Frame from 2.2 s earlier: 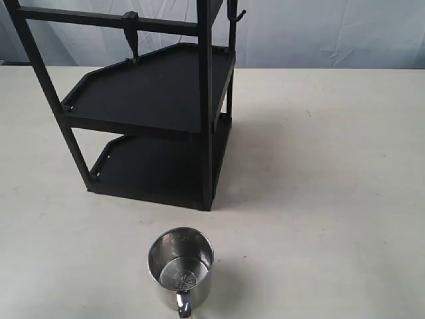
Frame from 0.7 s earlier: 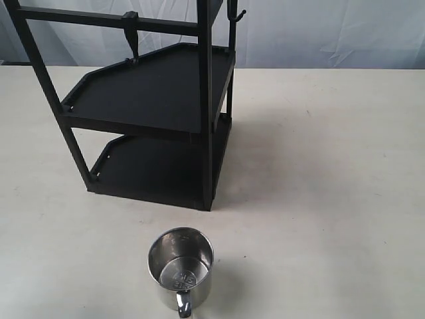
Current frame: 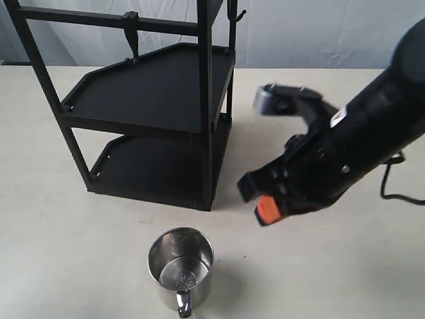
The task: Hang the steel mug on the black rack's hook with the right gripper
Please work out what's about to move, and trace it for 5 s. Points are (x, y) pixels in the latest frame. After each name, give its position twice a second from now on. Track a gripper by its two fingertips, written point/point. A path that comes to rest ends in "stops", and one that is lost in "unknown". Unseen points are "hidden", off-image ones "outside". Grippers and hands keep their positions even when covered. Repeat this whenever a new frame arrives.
steel mug: (181, 269) (181, 269) (181, 269) (181, 269) (182, 268) (179, 270) (147, 273) (96, 234) (99, 213) (108, 171) (118, 129)
robot's right gripper: (261, 218)/(262, 218) (217, 272)/(260, 259) (199, 251)/(242, 244) (188, 254)/(231, 249) (183, 250)/(226, 245) (198, 260)/(213, 259) (165, 307)/(167, 308) (117, 264)/(119, 268) (104, 257)/(105, 262) (93, 189)/(93, 193) (102, 138)/(101, 140)

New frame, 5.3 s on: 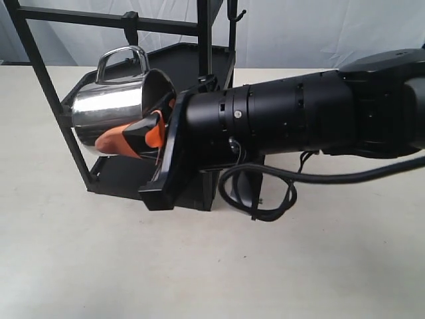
steel mug: (123, 106) (135, 105) (139, 109) (139, 110) (139, 110) (140, 110) (140, 110) (140, 109) stops
robot's right gripper: (109, 138)/(107, 141) (121, 131)/(119, 134) (124, 139)/(122, 141) (124, 139)/(122, 141) (124, 139)/(122, 141) (124, 139)/(123, 141) (125, 140)/(123, 143) (130, 134)/(117, 150) (133, 130)/(103, 165) (137, 127)/(99, 174) (151, 116)/(113, 162)

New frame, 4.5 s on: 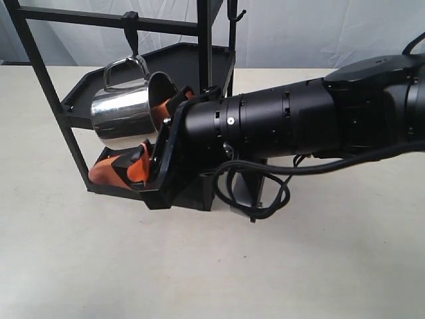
robot's right gripper: (137, 127)/(100, 173) (153, 116)/(115, 162) (178, 116)/(139, 163) (231, 110)/(210, 144) (259, 100)/(259, 100) (301, 93)/(301, 93) (380, 57)/(380, 57) outside outside outside outside

